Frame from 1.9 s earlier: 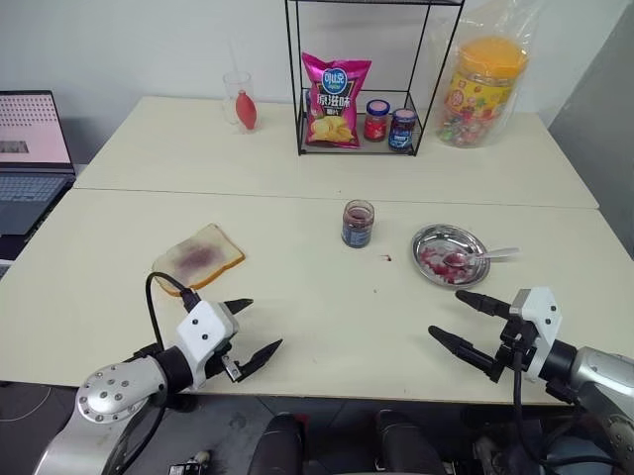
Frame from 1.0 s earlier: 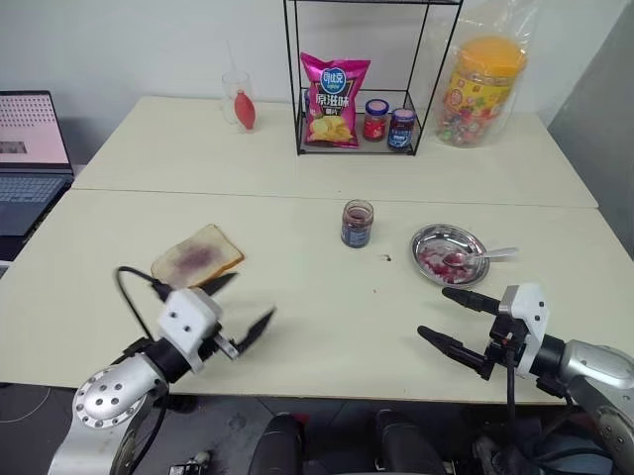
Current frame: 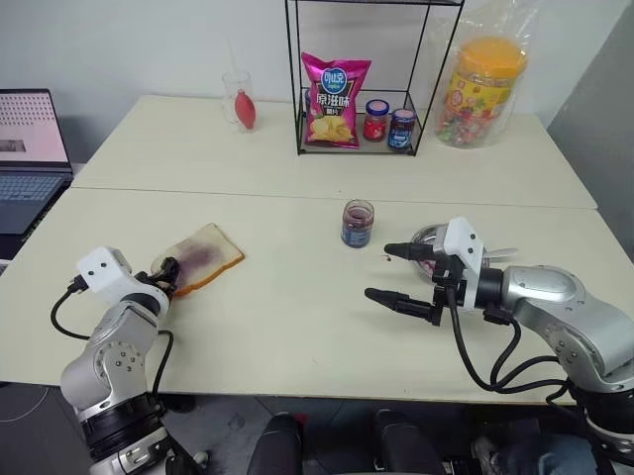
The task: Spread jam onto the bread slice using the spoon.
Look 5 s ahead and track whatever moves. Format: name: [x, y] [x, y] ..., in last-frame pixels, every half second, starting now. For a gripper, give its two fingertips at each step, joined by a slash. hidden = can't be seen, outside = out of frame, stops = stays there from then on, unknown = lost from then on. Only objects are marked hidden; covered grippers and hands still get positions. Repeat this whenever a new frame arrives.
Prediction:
bread slice: [198, 259] [199, 258] [268, 255] [334, 285] [343, 297] [331, 295] stops
left gripper: [176, 281]/[172, 258] [194, 278]/[169, 267] [250, 251]/[245, 245] [309, 267]/[312, 262] [315, 282]/[318, 277] [300, 282]/[308, 280] [296, 273]/[314, 290] [329, 256]/[345, 303] [357, 257]/[368, 314] [360, 263]/[370, 319] [358, 265]/[369, 321]
right gripper: [384, 247]/[365, 291] [384, 248]/[366, 292] [404, 257]/[386, 300] [425, 268]/[408, 311] [430, 273]/[413, 319] [430, 276]/[413, 322] [461, 266]/[438, 300] [533, 251]/[494, 252] [525, 251]/[509, 233] [501, 242]/[496, 229] [498, 238]/[495, 229]

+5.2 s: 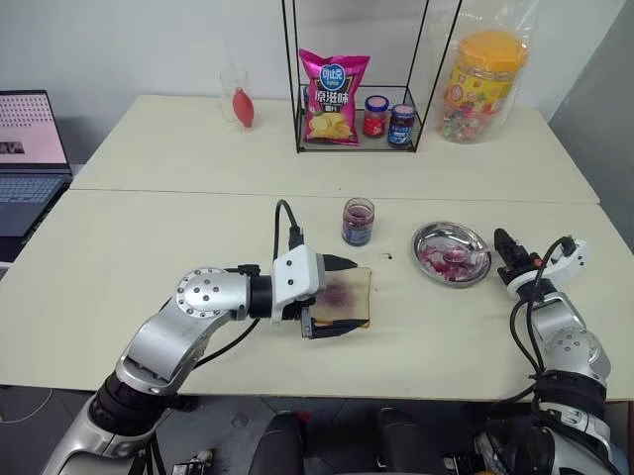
clear plastic spoon: [478, 251] [480, 238] [390, 165] [365, 184] [364, 198] [362, 212] [367, 206] [369, 200] [372, 197] [374, 194] [378, 189]
left gripper: [358, 265]/[369, 321] [323, 246]/[343, 293] [274, 213]/[308, 244] [273, 210]/[309, 238] [278, 211]/[312, 239] [284, 210]/[318, 240] [283, 211]/[317, 241] [282, 212]/[316, 241] [285, 212]/[318, 242] stops
right gripper: [500, 238]/[498, 230] [505, 217]/[503, 209] [398, 129]/[395, 121] [359, 154]/[357, 149] [357, 173]/[355, 168] [355, 192]/[353, 187] [366, 182]/[364, 177] [371, 177]/[369, 171] [379, 172]/[377, 166] [386, 167]/[384, 160] [397, 162]/[395, 154]

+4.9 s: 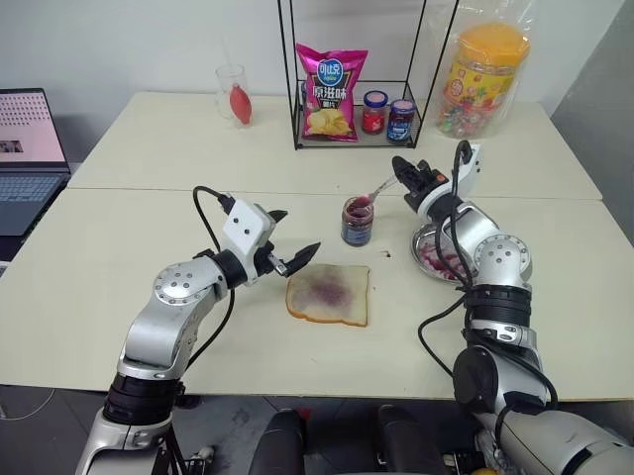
clear plastic spoon: [377, 191] [380, 182] [363, 171] [304, 259] [312, 269] [348, 252] [306, 276] [333, 268] [336, 269] [315, 278] [339, 269]
left gripper: [288, 212]/[321, 242] [287, 211]/[320, 241] [267, 234]/[299, 265] [242, 303]/[263, 343] [249, 292]/[271, 332] [254, 287]/[276, 327] [252, 292]/[273, 332] [254, 287]/[275, 329] [257, 283]/[279, 324] [260, 284]/[282, 326] [267, 279]/[287, 321]
right gripper: [396, 164]/[394, 156] [400, 154]/[398, 146] [382, 135]/[380, 127] [298, 227]/[296, 222] [305, 241]/[303, 237] [344, 227]/[342, 222] [304, 244]/[302, 239] [336, 240]/[334, 235] [338, 241]/[336, 235] [317, 250]/[315, 244] [344, 240]/[342, 235]

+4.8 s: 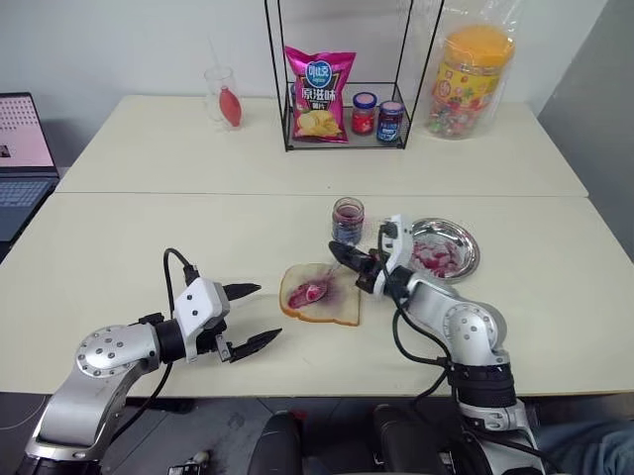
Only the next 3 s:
clear plastic spoon: [328, 276] [356, 258] [383, 240] [470, 231] [472, 242] [456, 246] [452, 246]
left gripper: [262, 287]/[282, 329] [274, 267]/[295, 310] [287, 246]/[308, 292] [377, 234]/[396, 282] [395, 234]/[414, 281] [397, 230]/[417, 277] [267, 212]/[294, 252]
right gripper: [331, 247]/[329, 242] [365, 230]/[363, 224] [398, 213]/[396, 205] [492, 211]/[490, 203] [488, 222]/[486, 214] [503, 224]/[482, 216] [502, 219]/[468, 234]

